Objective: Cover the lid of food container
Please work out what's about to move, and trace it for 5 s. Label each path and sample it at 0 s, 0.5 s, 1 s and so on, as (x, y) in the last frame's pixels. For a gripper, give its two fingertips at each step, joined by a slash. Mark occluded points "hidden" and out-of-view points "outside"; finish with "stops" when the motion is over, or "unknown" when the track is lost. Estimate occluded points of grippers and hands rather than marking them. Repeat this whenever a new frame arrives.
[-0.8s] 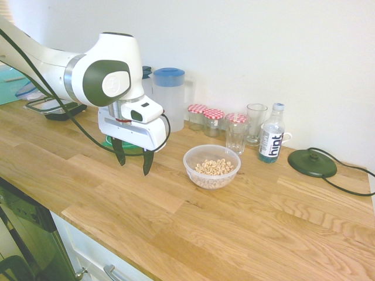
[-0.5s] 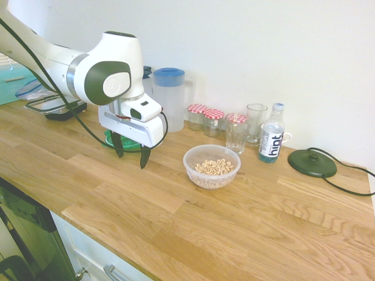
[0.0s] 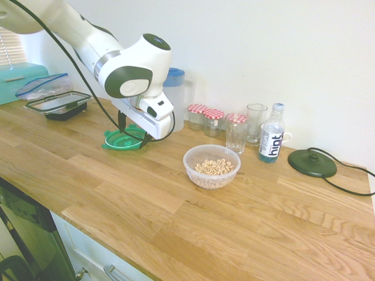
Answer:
green lid with white handle: (126, 138) (126, 138) (126, 138) (126, 138) (126, 138) (126, 138) (126, 138) (124, 139) (119, 124) (130, 113) (179, 108)
gripper: (142, 147)/(125, 132) (156, 146)/(140, 131) (144, 148)/(131, 132) (142, 147)/(129, 130) (142, 147)/(130, 130) (141, 149)/(131, 134) (140, 150)/(134, 142) (136, 149)/(135, 148) (133, 136)/(133, 136) (140, 107)/(139, 106) (198, 81)/(196, 82)

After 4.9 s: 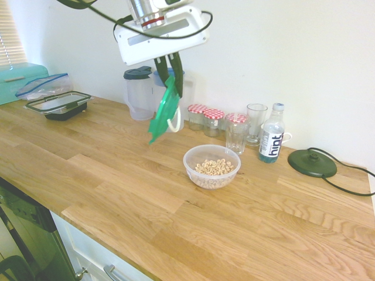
green lid with white handle: (165, 110) (218, 103) (232, 114) (228, 132) (223, 140) (216, 145) (217, 145) (212, 146) (206, 147) (203, 152) (202, 155)
clear plastic bowl of cereal: (212, 166) (212, 166) (212, 166) (212, 166) (212, 166) (212, 166) (212, 166) (209, 166) (204, 165) stops
gripper: (182, 93)/(180, 94) (230, 73)/(229, 74) (230, 85)/(229, 86) (224, 107)/(224, 109) (212, 115)/(212, 116) (208, 121)/(208, 123) (209, 121)/(209, 123) (206, 123)/(206, 124) (199, 127)/(199, 128) (187, 136)/(183, 144) (183, 137)/(172, 148)

